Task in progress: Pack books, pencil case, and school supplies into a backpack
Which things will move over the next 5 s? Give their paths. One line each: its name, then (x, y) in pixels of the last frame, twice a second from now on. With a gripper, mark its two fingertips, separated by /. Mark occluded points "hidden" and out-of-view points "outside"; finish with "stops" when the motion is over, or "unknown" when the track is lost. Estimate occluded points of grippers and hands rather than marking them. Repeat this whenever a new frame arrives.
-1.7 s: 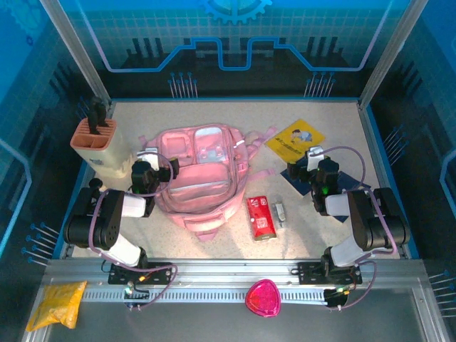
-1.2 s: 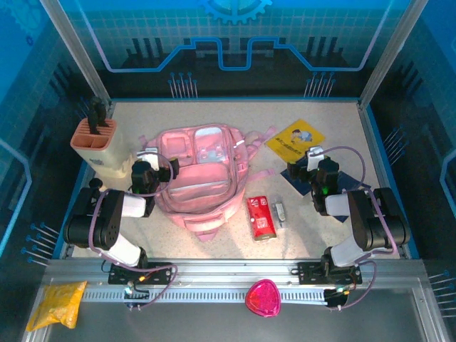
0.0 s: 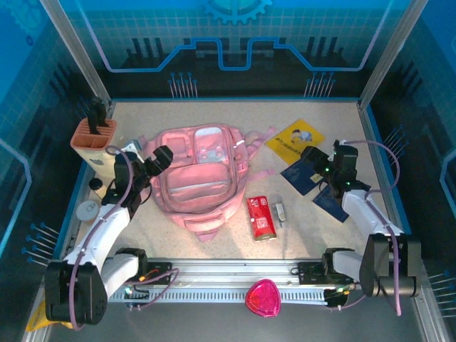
pink backpack: (200, 176) (200, 176) (200, 175) (208, 163) (212, 157) (212, 155) (211, 152) (209, 149) (211, 143) (217, 138) (216, 139)
robot's left gripper: (147, 160)/(165, 148) (155, 196)/(172, 181) (171, 219)/(183, 208) (177, 197)/(186, 189) (165, 178)/(182, 168) (186, 182)/(204, 175) (224, 201)/(240, 198) (225, 199)/(240, 197) (201, 181)/(213, 177) (185, 164)/(200, 159) (206, 173)/(221, 173)
robot's right gripper: (309, 150)/(326, 164) (252, 172)/(271, 177) (231, 191)/(243, 191) (230, 189)/(238, 189) (214, 189)/(229, 188) (245, 163)/(262, 169) (252, 157)/(263, 163) (253, 155)/(254, 155) (245, 147)/(245, 147) (242, 157)/(242, 157) (243, 158)/(243, 158)

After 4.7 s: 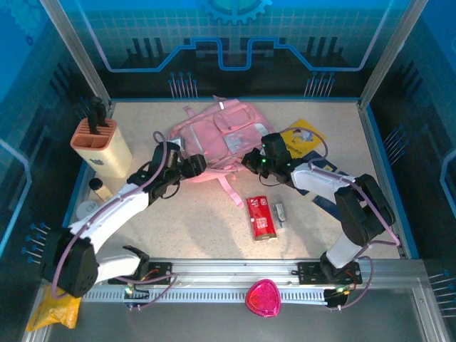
pink backpack: (217, 139) (216, 139) (215, 139) (216, 139) (216, 139) (216, 139) (216, 139) (213, 142) (206, 149) (203, 154) (204, 155)
robot's left gripper: (186, 163)/(201, 159) (216, 181)/(232, 183) (227, 173)/(242, 174) (227, 170)/(237, 170) (232, 167)/(233, 167) (228, 169)/(229, 169) (214, 172)/(215, 172) (212, 180)/(213, 180) (222, 183)/(222, 183) (225, 183)/(226, 182) (228, 184)/(229, 184)
robot's right gripper: (243, 160)/(243, 160) (243, 158)/(243, 158) (243, 157)/(243, 157) (242, 156)/(242, 156) (242, 155)/(242, 155) (242, 154)/(242, 154) (245, 150)/(245, 150) (248, 143)/(248, 143) (249, 144)/(259, 151) (234, 170)/(243, 182) (231, 167)/(236, 175)

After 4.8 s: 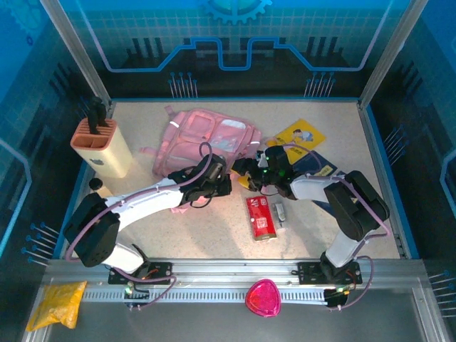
pink backpack: (204, 155) (205, 155) (207, 155) (210, 155) (213, 154) (215, 154) (215, 153) (215, 151) (215, 148) (216, 148) (219, 150)
robot's left gripper: (227, 183)/(228, 183) (229, 185)/(230, 185) (223, 188)/(224, 188) (209, 186)/(210, 186) (213, 188)/(214, 188) (222, 189)/(223, 189) (226, 191)/(227, 191) (223, 189)/(224, 189) (207, 186)/(208, 186) (215, 189)/(216, 189) (226, 188)/(226, 188)
robot's right gripper: (231, 168)/(238, 179) (233, 170)/(233, 170) (242, 166)/(242, 167) (244, 159)/(244, 160) (245, 159)/(255, 169) (234, 176)/(246, 188) (240, 177)/(244, 180) (246, 171)/(246, 171) (252, 162)/(252, 162) (255, 154)/(265, 160) (242, 172)/(260, 182)

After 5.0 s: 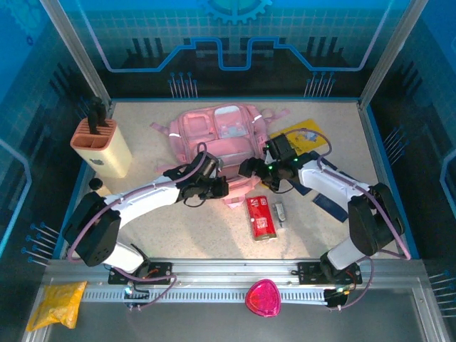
pink backpack: (219, 150) (218, 150) (212, 148) (212, 147) (212, 145) (212, 145) (210, 143) (211, 141) (214, 138) (211, 138) (205, 141)
robot's left gripper: (226, 188)/(226, 188) (231, 191)/(232, 191) (223, 187)/(223, 187) (206, 183)/(207, 183) (209, 182)/(210, 182) (212, 183)/(212, 183) (210, 184)/(211, 184) (192, 177)/(192, 177) (183, 164)/(184, 164) (176, 155)/(189, 151) (170, 160)/(186, 154)
robot's right gripper: (242, 172)/(260, 183) (242, 177)/(252, 183) (253, 169)/(254, 169) (257, 159)/(259, 160) (248, 157)/(265, 163) (232, 172)/(251, 180) (243, 173)/(245, 174) (253, 164)/(253, 164) (248, 164)/(248, 164) (233, 163)/(233, 163) (206, 171)/(218, 175)

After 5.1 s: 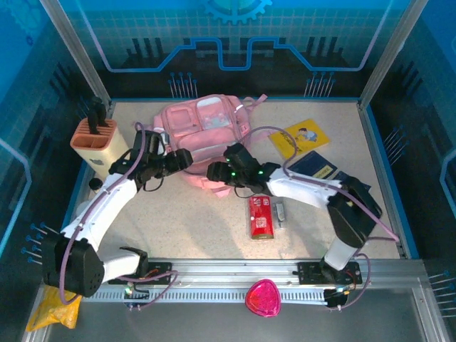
yellow book: (299, 140) (299, 140) (299, 140) (299, 140) (299, 140) (293, 145) (284, 155) (280, 158) (275, 161) (268, 164) (265, 165)
robot's left gripper: (171, 164)/(188, 157) (211, 169)/(229, 166) (260, 164)/(278, 163) (267, 160)/(282, 159) (252, 156)/(267, 154) (245, 156)/(260, 154) (232, 161)/(247, 158) (249, 167)/(261, 165) (260, 163)/(270, 161) (252, 170)/(260, 170) (245, 175)/(252, 175)
robot's right gripper: (210, 170)/(225, 175) (256, 161)/(280, 167) (293, 168)/(311, 179) (289, 153)/(299, 162) (278, 138)/(286, 143) (273, 145)/(281, 149) (261, 171)/(270, 174) (278, 168)/(287, 172) (283, 172)/(293, 178) (277, 167)/(287, 172) (271, 168)/(283, 173)

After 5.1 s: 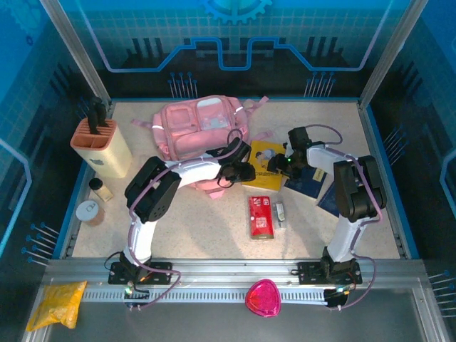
yellow book: (264, 165) (264, 165) (264, 165) (264, 165) (264, 164) (264, 158) (250, 150) (246, 143) stops
robot's left gripper: (244, 175)/(252, 174) (244, 174)/(251, 173) (244, 174)/(250, 173) (244, 174)/(250, 173) (244, 174)/(252, 173) (228, 164)/(242, 159) (228, 153)/(238, 143) (232, 146)/(235, 143) (235, 142)/(236, 140) (236, 141)/(238, 140) (231, 146)/(233, 144)
robot's right gripper: (271, 170)/(282, 175) (269, 170)/(280, 175) (272, 165)/(279, 169) (276, 168)/(278, 169) (276, 167)/(277, 167) (277, 157)/(277, 157) (265, 149)/(265, 149) (263, 148)/(263, 148) (260, 148)/(266, 158) (260, 142)/(262, 152) (257, 151)/(258, 152)

